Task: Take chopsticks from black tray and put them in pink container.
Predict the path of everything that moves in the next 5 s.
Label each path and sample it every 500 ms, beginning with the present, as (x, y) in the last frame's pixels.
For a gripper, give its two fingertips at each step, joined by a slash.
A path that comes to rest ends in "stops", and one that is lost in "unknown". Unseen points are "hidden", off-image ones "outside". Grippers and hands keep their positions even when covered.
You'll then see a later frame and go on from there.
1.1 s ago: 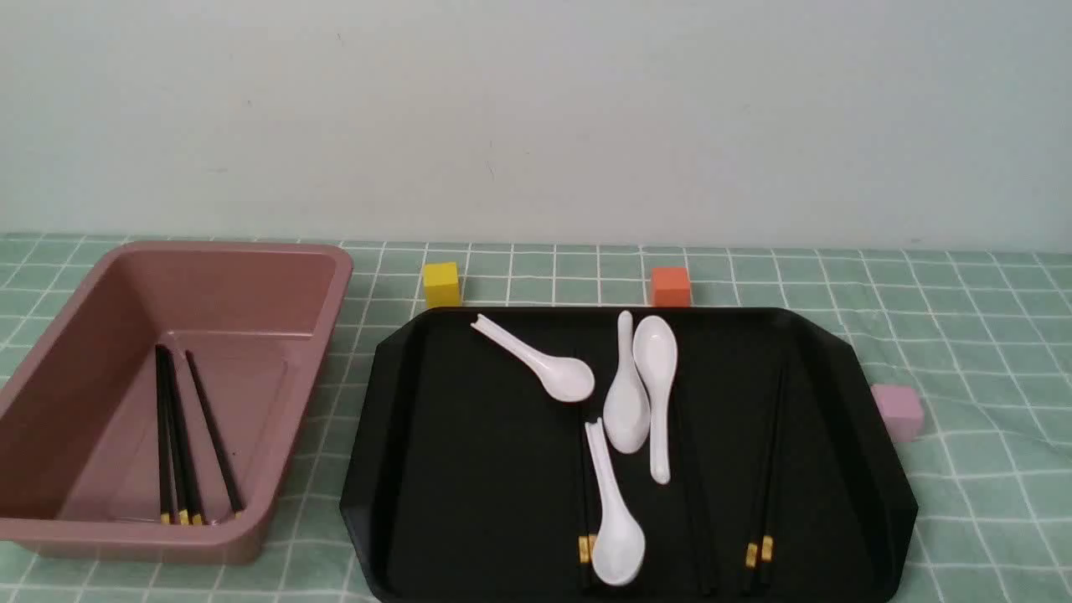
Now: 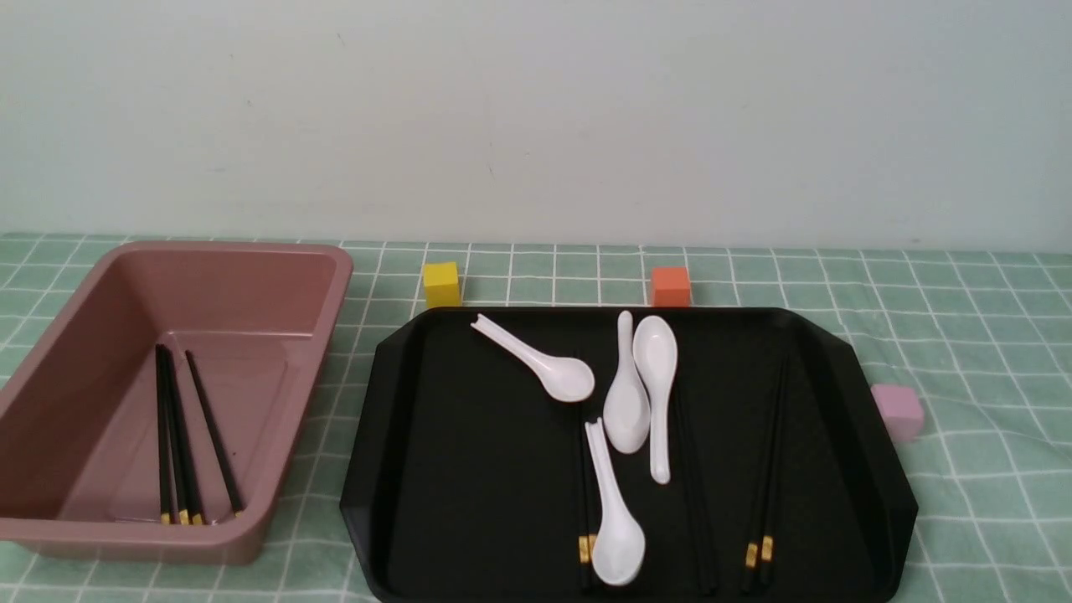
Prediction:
pair of black gold-banded chopsticks: (583, 476) (583, 476) (583, 476) (583, 476) (583, 476) (584, 476) (586, 476) (572, 476) (563, 395) (372, 358) (103, 405)
white soup spoon: (613, 511) (613, 511) (613, 511) (613, 511) (613, 511) (615, 511) (620, 511) (635, 510) stops
white soup spoon: (541, 362) (541, 362) (541, 362) (541, 362) (541, 362) (541, 362) hidden hidden (504, 370) stops
robot's left gripper: outside outside (28, 549)/(19, 537) (188, 554)/(188, 554) (434, 538)/(446, 535) (550, 493)/(595, 487) (559, 502)/(601, 498) (563, 505)/(591, 503) (578, 478)/(596, 476) (293, 275)/(316, 271) (94, 397)/(114, 388)

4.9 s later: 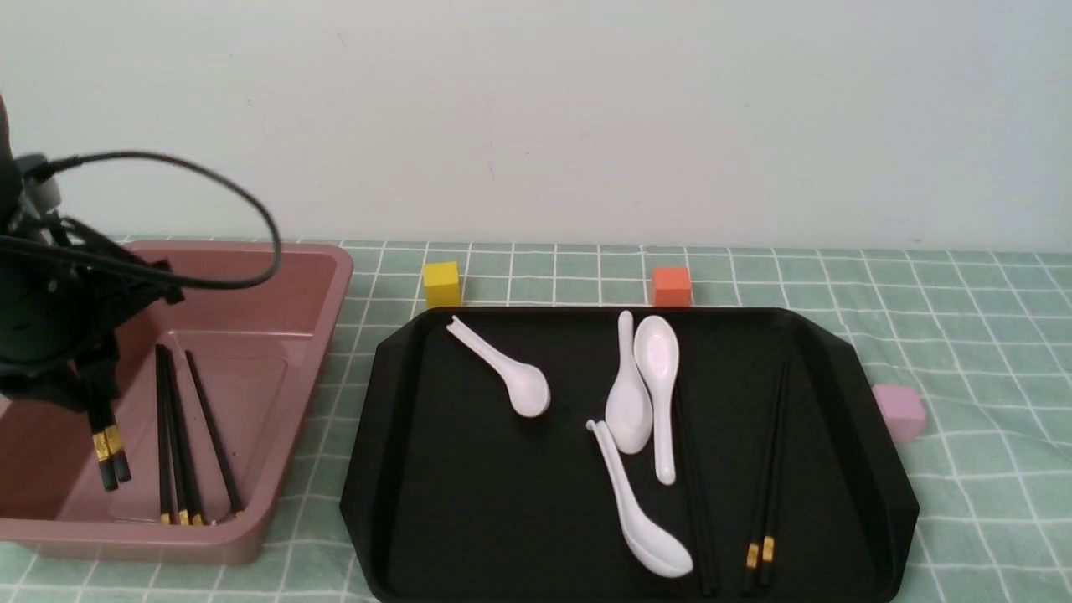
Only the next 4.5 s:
pair of black gold-banded chopsticks: (89, 397) (157, 435) (164, 429) stops
black gold-banded chopstick: (213, 434) (213, 434) (265, 425) stops
black gold-banded chopstick: (163, 435) (166, 435) (188, 427) stops
pair of black gold-banded chopsticks: (178, 437) (178, 437) (211, 429) stops
robot's left gripper: (89, 395)/(111, 386) (117, 425)/(157, 409) (123, 424)/(131, 422) (207, 530)/(207, 530) (186, 585)/(186, 585) outside outside stops

